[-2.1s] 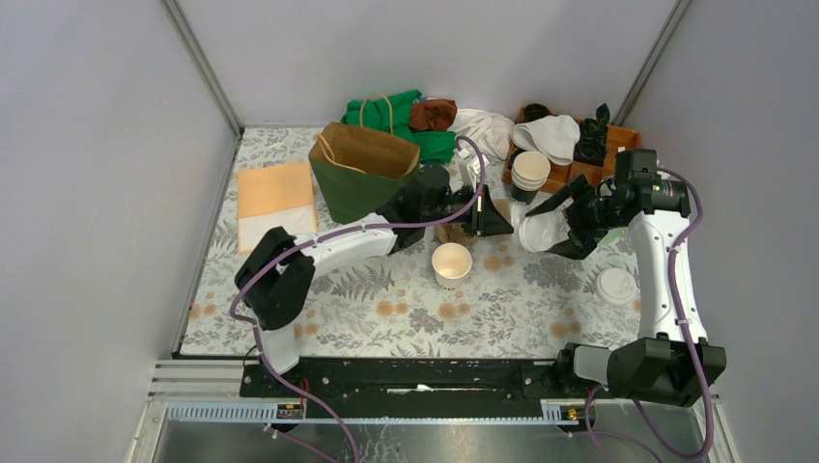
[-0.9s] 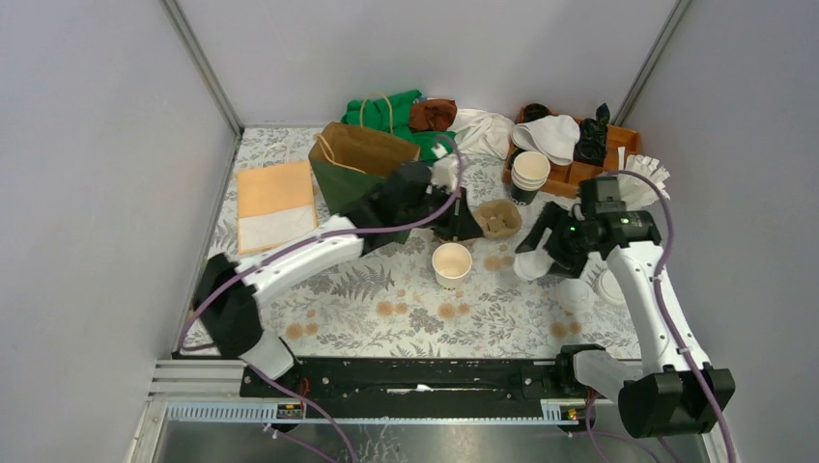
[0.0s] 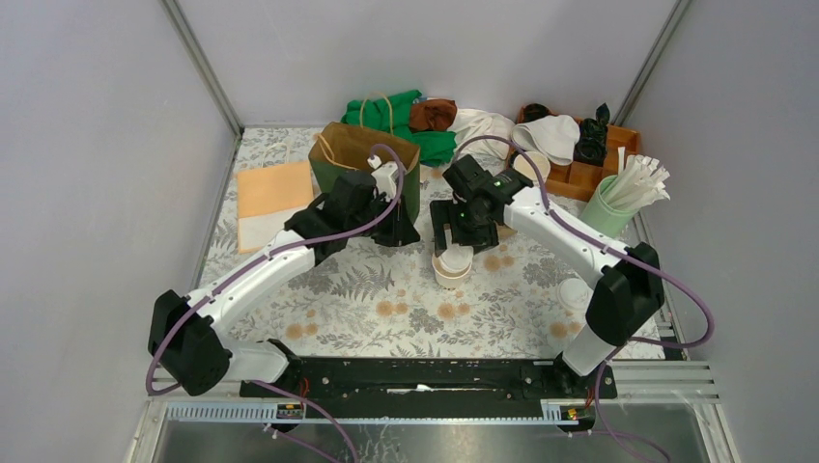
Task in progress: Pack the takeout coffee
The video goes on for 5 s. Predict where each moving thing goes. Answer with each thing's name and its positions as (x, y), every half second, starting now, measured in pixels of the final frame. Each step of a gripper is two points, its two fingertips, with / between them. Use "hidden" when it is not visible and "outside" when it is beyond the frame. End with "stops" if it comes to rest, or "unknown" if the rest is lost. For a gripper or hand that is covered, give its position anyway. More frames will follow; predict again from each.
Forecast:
white plastic lid: (457, 257) (441, 257) (412, 262) (409, 261) (409, 259) (409, 257) (414, 243) (420, 226) (438, 215) (438, 173) (440, 172)
left gripper: (421, 237)/(416, 243) (413, 244)/(407, 251) (403, 255)/(396, 263) (400, 255)/(395, 263) (402, 255)/(397, 262) (404, 255)/(399, 261) (403, 241)/(399, 247) (402, 224)/(400, 229) (423, 214)/(420, 219) (429, 182)/(426, 187) (432, 181)/(429, 186)
right gripper: (439, 252)/(475, 251) (439, 248)/(474, 245) (452, 228)/(481, 233) (459, 226)/(485, 231) (465, 228)/(489, 232) (471, 230)/(493, 234) (454, 220)/(479, 225) (434, 207)/(463, 215) (456, 202)/(484, 220) (449, 182)/(481, 206) (446, 173)/(477, 195)

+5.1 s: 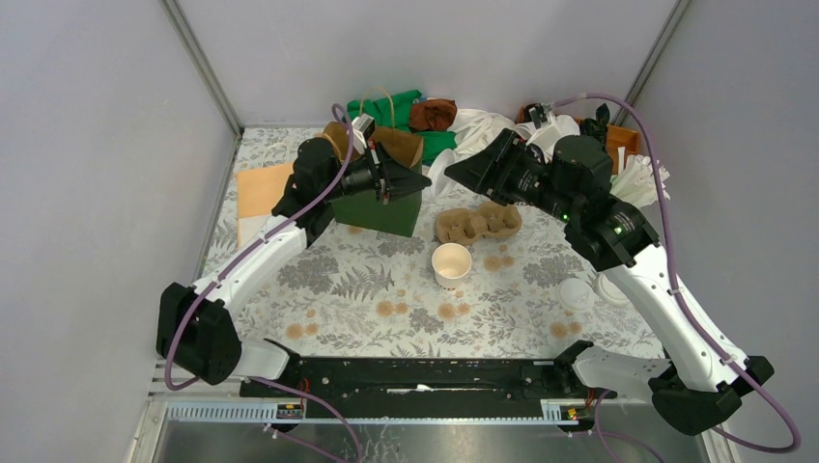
white plastic lid: (440, 171) (443, 175) (446, 181) (454, 195) (457, 210) (459, 212) (461, 212) (454, 203) (442, 197) stops
left gripper: (433, 180)/(430, 185) (431, 183)/(429, 188) (428, 184)/(419, 192) (436, 206)/(417, 221) (457, 235)/(440, 253) (462, 221)/(457, 233) (467, 219)/(462, 231) (458, 216)/(455, 223) (445, 214)/(443, 219) stops
right gripper: (445, 170)/(476, 192) (445, 178)/(473, 194) (454, 183)/(472, 195) (462, 195)/(471, 202) (462, 205)/(470, 212) (461, 202)/(470, 211) (454, 199)/(476, 213) (462, 193)/(494, 211) (460, 189)/(491, 206) (449, 190)/(476, 206) (445, 192)/(472, 208)

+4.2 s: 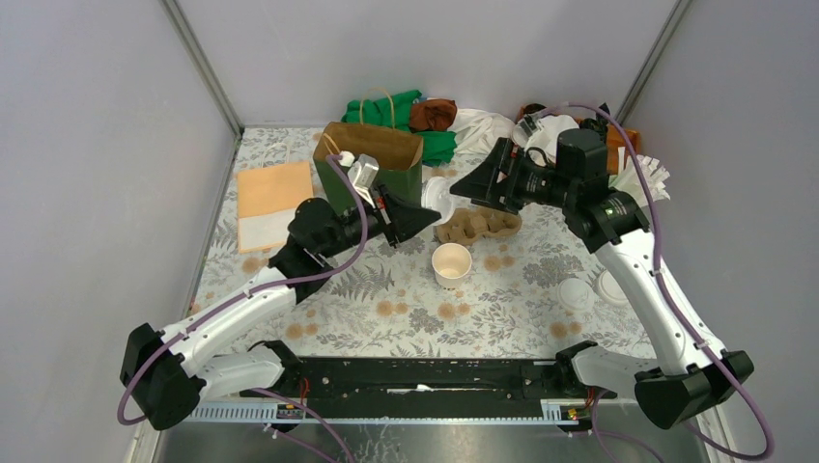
white plastic lid: (439, 200) (442, 201) (444, 203) (447, 205) (447, 205) (447, 206) (454, 218) (464, 240) (468, 255) (464, 258) (458, 257)
left gripper: (442, 214)/(439, 219) (444, 214)/(442, 220) (447, 215)/(444, 221) (449, 216)/(447, 221) (449, 216)/(447, 221) (448, 214)/(449, 223) (434, 207)/(443, 224) (426, 219)/(424, 224) (420, 243)/(416, 248) (425, 254)/(421, 259) (431, 259)/(427, 264)
right gripper: (450, 189)/(479, 205) (447, 191)/(475, 207) (443, 193)/(470, 209) (440, 195)/(467, 211) (438, 197)/(465, 212) (438, 199)/(465, 214) (443, 214)/(472, 226) (452, 236)/(485, 241) (454, 251)/(487, 251) (448, 255)/(484, 251) (441, 255)/(477, 251)

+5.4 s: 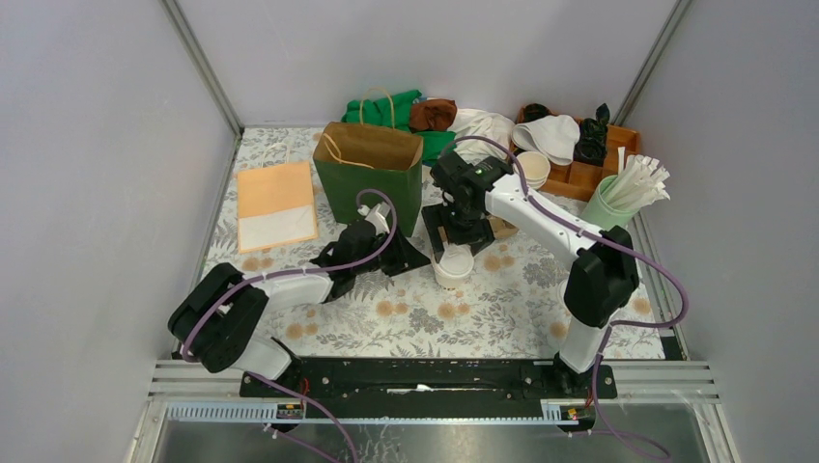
left gripper: (431, 260)/(427, 265) (431, 260)/(427, 265) (423, 250)/(420, 255) (423, 245)/(419, 250) (434, 253)/(430, 258) (434, 254)/(430, 259) (436, 254)/(432, 259) (438, 250)/(434, 256) (439, 247)/(435, 253) (442, 247)/(438, 252) (447, 245)/(442, 250)
right gripper: (438, 258)/(475, 252) (435, 261)/(473, 254) (451, 251)/(485, 248) (470, 248)/(490, 251) (472, 252)/(483, 257) (473, 256)/(482, 261) (472, 259)/(481, 263) (470, 259)/(478, 263) (467, 258)/(477, 263) (464, 254)/(475, 259) (464, 248)/(474, 253)

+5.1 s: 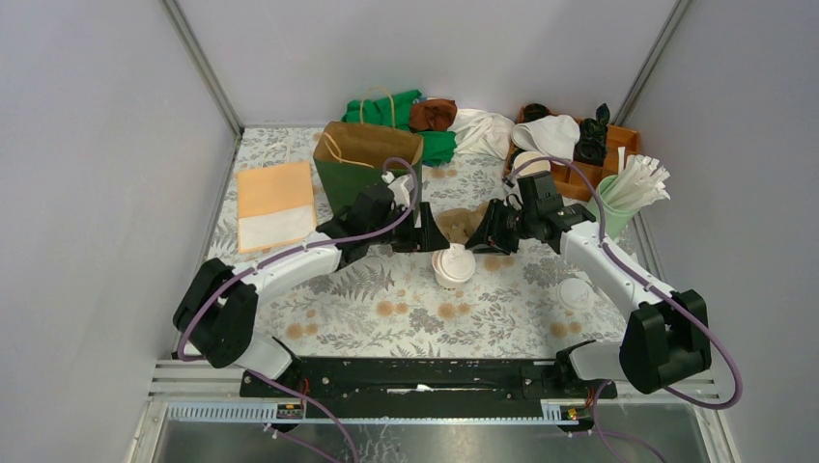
left gripper: (449, 244)/(444, 249) (453, 252)/(436, 256) (450, 254)/(434, 257) (450, 254)/(435, 257) (449, 252)/(435, 256) (450, 249)/(434, 252) (450, 245)/(433, 248) (443, 244)/(430, 247) (432, 244)/(426, 249) (433, 247)/(428, 250) (435, 251)/(430, 254)
right gripper: (465, 247)/(475, 252) (468, 246)/(489, 256) (470, 258)/(495, 268) (467, 259)/(487, 269) (464, 259)/(480, 268) (462, 258)/(477, 267) (460, 256)/(474, 265) stops

